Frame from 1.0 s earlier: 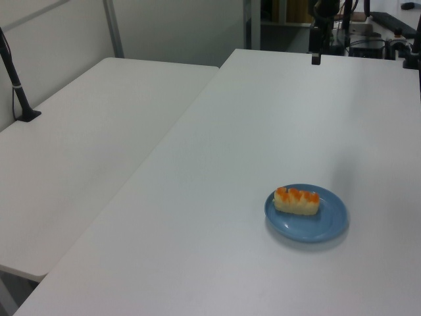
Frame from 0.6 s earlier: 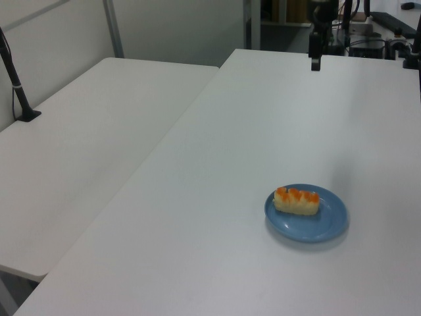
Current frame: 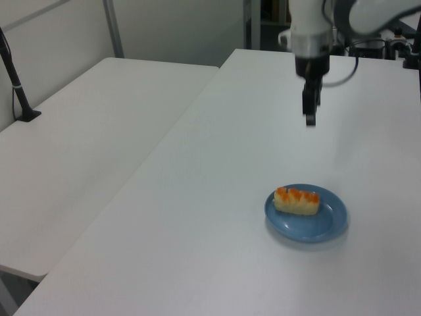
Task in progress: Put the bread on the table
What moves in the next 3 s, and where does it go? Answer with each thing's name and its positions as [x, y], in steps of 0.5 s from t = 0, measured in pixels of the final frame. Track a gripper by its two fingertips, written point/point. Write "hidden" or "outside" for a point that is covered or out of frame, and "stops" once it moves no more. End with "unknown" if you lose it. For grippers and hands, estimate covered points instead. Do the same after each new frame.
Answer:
yellow bread with orange top: [297, 201] [297, 201] [297, 201] [294, 196] [274, 155] [241, 170] [238, 175]
gripper: [315, 109]/[311, 127] [302, 179]/[298, 203] [303, 196]/[301, 209] [302, 193]/[301, 200] [279, 152]/[278, 157] [245, 168]/[242, 174] [243, 143]/[234, 160]

